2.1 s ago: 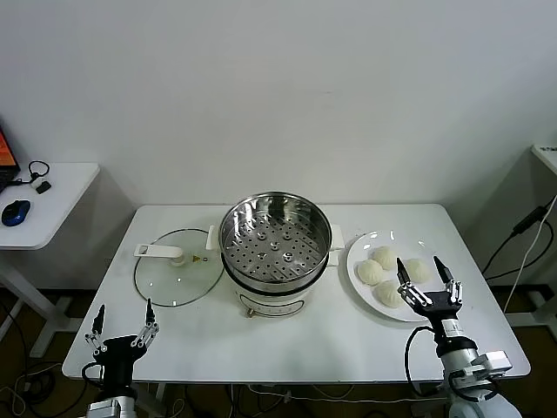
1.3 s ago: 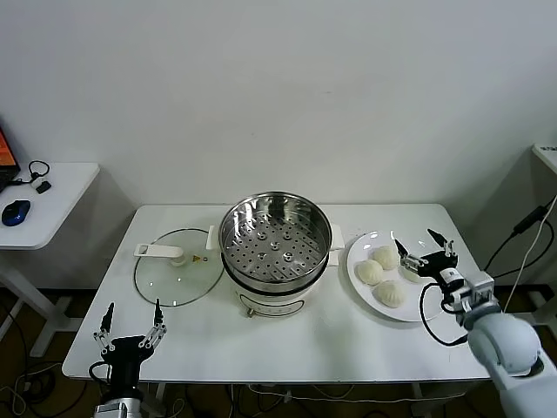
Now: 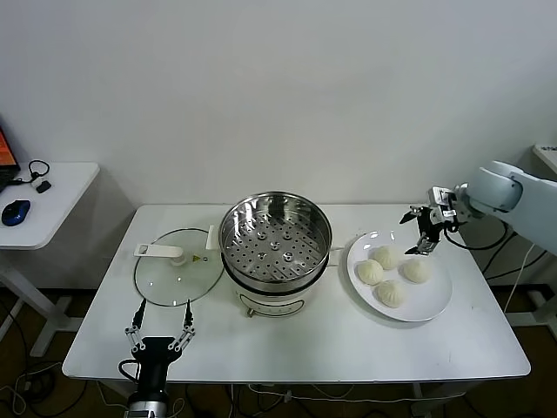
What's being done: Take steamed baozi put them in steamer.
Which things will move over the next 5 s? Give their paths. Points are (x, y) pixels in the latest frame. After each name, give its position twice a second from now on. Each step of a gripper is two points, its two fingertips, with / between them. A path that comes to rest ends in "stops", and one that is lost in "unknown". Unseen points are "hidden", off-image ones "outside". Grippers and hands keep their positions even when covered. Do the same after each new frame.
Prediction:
white steamed baozi: (385, 258) (385, 258) (385, 258) (385, 258) (385, 258) (384, 246) (383, 234) (365, 221) (323, 207) (287, 196) (273, 203)
robot's left gripper: (146, 299)/(188, 300) (146, 302)/(188, 303) (146, 304)/(187, 306) (147, 306)/(188, 308) (146, 305)/(187, 307) (147, 305)/(187, 307) (146, 305)/(187, 307) (152, 306)/(193, 309) stops
robot's right gripper: (406, 229)/(411, 259) (405, 234)/(415, 262) (393, 239)/(403, 265) (386, 243)/(394, 268) (383, 243)/(390, 268) (382, 246)/(388, 266) (382, 229)/(389, 250) (357, 191)/(368, 213) (296, 177)/(320, 198) (265, 186)/(295, 198) (256, 201)/(284, 208)

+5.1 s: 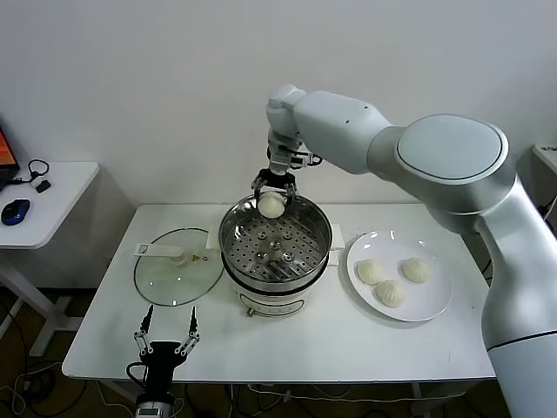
white steamed baozi: (271, 205) (273, 210) (273, 216) stops
robot's right gripper: (256, 203)/(284, 211) (260, 210)/(286, 217) (257, 208)/(285, 218) (252, 200)/(282, 210) (254, 194)/(286, 203) (275, 188)/(308, 199) (303, 189)/(337, 202) (337, 185)/(362, 209) (359, 206)/(371, 234) (369, 232)/(379, 259) (373, 245)/(384, 271)

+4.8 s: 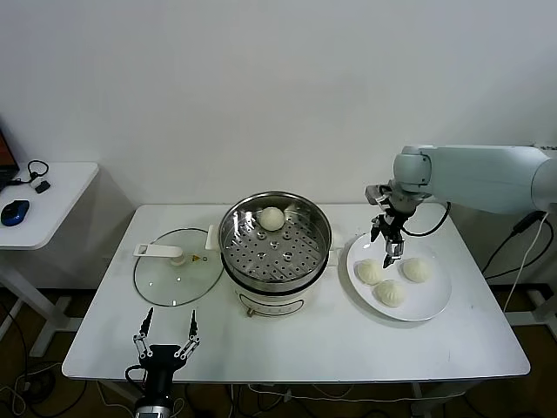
white steamed baozi: (370, 272) (370, 272) (369, 272) (368, 272) (368, 271) (370, 259) (361, 229) (321, 204) (279, 207) (266, 219) (253, 232)
robot's right gripper: (373, 240)/(384, 267) (369, 251)/(379, 277) (366, 254)/(374, 280) (366, 255)/(374, 281) (366, 259)/(372, 278) (371, 250)/(376, 267) (361, 211)/(367, 229) (311, 187)/(317, 208) (257, 204)/(262, 225) (244, 218)/(247, 240) (243, 225)/(246, 246)

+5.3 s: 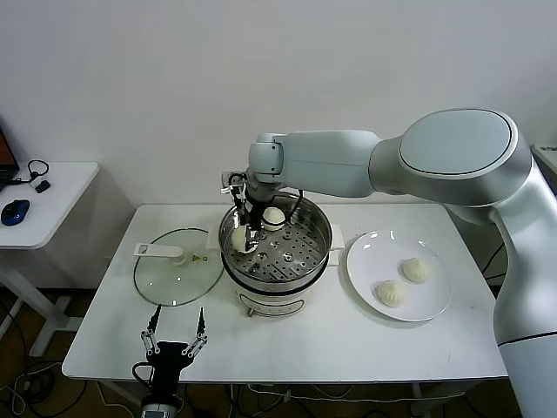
robot's left gripper: (161, 304)/(202, 308) (163, 305)/(203, 309) (163, 307)/(204, 312) (165, 308)/(205, 313) (162, 310)/(203, 314) (161, 313)/(201, 318) stops
robot's right gripper: (240, 224)/(245, 248) (247, 216)/(253, 245) (275, 200)/(282, 228) (329, 198)/(339, 227) (371, 223)/(381, 252) (385, 249)/(396, 277) (387, 270)/(398, 299) (386, 274)/(396, 302) (386, 275)/(395, 303) (388, 280)/(397, 306) (387, 277)/(395, 301)

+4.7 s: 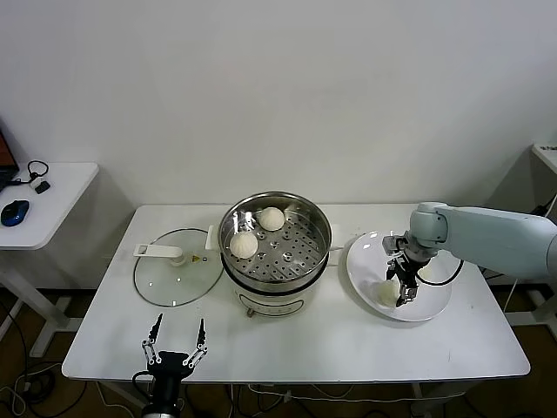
white steamed baozi: (390, 293) (390, 291) (380, 275) (354, 239) (329, 202) (309, 211) (291, 230) (273, 249) (277, 261) (278, 267) (279, 268)
robot's right gripper: (388, 279)/(397, 304) (386, 278)/(394, 300) (388, 273)/(396, 293) (372, 229)/(382, 250) (327, 184)/(340, 204) (276, 188)/(298, 204) (259, 220)/(285, 229) (260, 244)/(287, 250) (262, 256)/(290, 261) (259, 259)/(291, 265) (267, 244)/(302, 253)

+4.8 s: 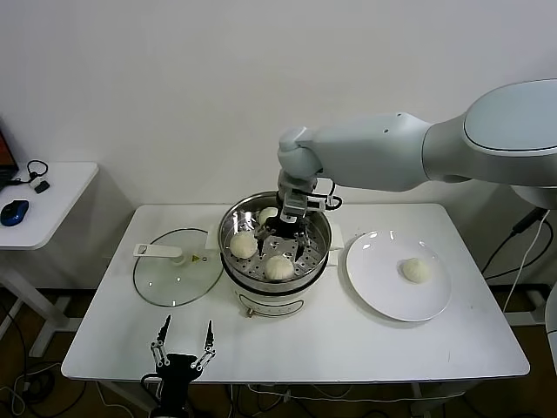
white steamed baozi: (416, 270) (416, 270) (416, 270) (416, 270) (416, 270) (416, 270) (416, 270) (415, 270) (412, 258) (408, 245) (386, 229)
robot's left gripper: (171, 315)/(210, 321) (173, 316)/(213, 322) (175, 318)/(214, 324) (177, 320)/(216, 327) (175, 324)/(214, 330) (174, 325)/(212, 332) (173, 325)/(211, 332) (173, 326)/(211, 332) (173, 325)/(212, 331) (176, 322)/(214, 329) (181, 317)/(219, 324)
robot's right gripper: (259, 251)/(295, 259) (294, 226)/(328, 241) (367, 217)/(392, 241) (411, 233)/(430, 260) (417, 243)/(433, 270) (413, 248)/(427, 274) (414, 251)/(426, 277) (414, 255)/(425, 280) (416, 258)/(424, 276) (418, 247)/(426, 265) (391, 215)/(398, 234)

